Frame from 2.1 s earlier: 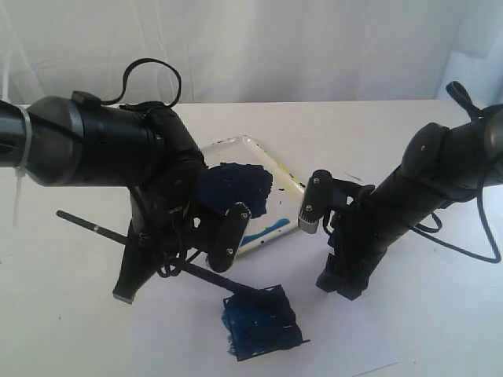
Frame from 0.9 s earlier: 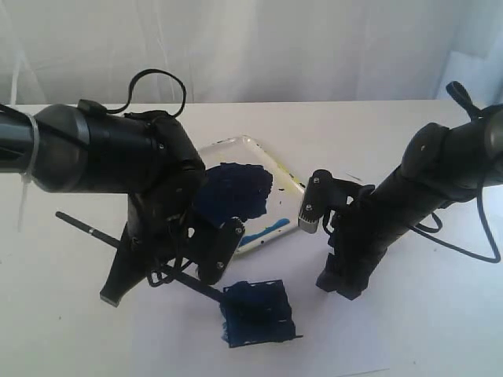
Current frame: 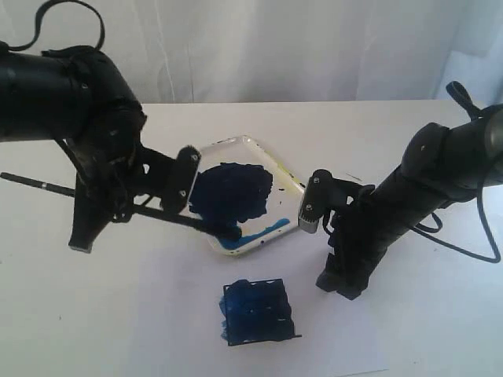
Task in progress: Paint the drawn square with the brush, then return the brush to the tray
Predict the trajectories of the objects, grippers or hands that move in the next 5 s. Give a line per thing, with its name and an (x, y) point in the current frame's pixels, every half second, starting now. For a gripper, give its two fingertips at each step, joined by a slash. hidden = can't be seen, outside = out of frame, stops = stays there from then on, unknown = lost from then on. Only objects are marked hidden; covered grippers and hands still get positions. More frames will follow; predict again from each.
black paintbrush: (127, 207) (125, 165) (154, 174) (167, 184) (165, 178) stops
robot's left gripper: (122, 198)/(118, 212) (119, 159)/(120, 172) (154, 170)/(154, 180) (165, 182)/(166, 192) (165, 174)/(165, 184) (159, 171)/(159, 195) (151, 149)/(155, 173) (167, 133)/(169, 135) (137, 125)/(139, 126) (29, 175)/(32, 176) outside
robot's right gripper: (322, 289)/(332, 250) (322, 288)/(333, 249) (322, 287)/(333, 248) (322, 287)/(333, 248) (320, 288)/(332, 250) (320, 284)/(333, 247) (322, 266)/(337, 227) (310, 217)/(344, 197) (371, 202)/(371, 202) (433, 180)/(433, 180) (449, 199)/(450, 199)

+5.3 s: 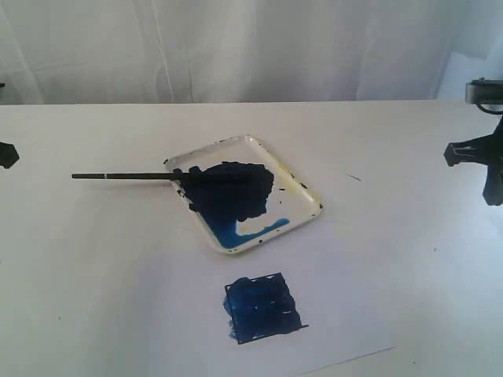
robot's right gripper: (485, 203)/(485, 203) (493, 157)/(494, 157) outside outside outside outside outside stops

